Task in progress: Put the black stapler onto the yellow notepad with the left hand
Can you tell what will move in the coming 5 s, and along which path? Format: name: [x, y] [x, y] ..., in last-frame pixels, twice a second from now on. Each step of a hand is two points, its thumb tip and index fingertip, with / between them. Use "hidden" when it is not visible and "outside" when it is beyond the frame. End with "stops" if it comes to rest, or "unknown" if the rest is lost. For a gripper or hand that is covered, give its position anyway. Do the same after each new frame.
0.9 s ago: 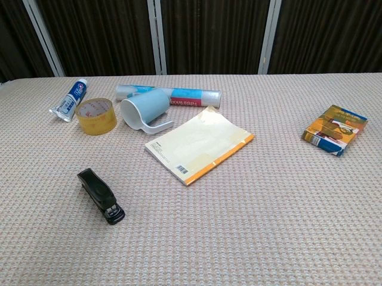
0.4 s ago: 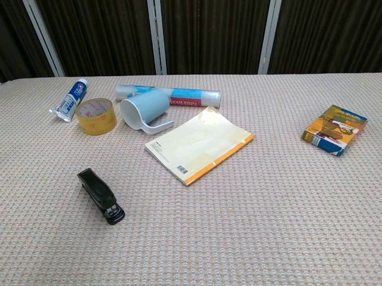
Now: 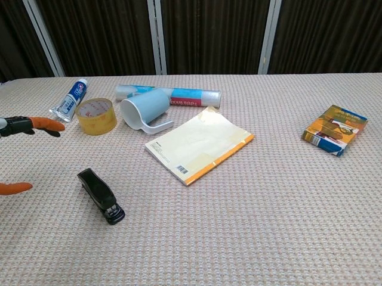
black stapler: [101, 196] [101, 196] [101, 196] [99, 175] [111, 151] [153, 138] [174, 133] [188, 130] [198, 141] stops
left hand: [32, 186]/[64, 128] [70, 199]/[98, 160] [95, 198]/[111, 178] [99, 178]/[108, 159] [114, 154]/[118, 137] [158, 141]/[159, 126] [179, 135]/[179, 121] [192, 133]/[194, 115] [199, 149]/[214, 108] [184, 132]/[203, 66] [61, 143]/[90, 66]

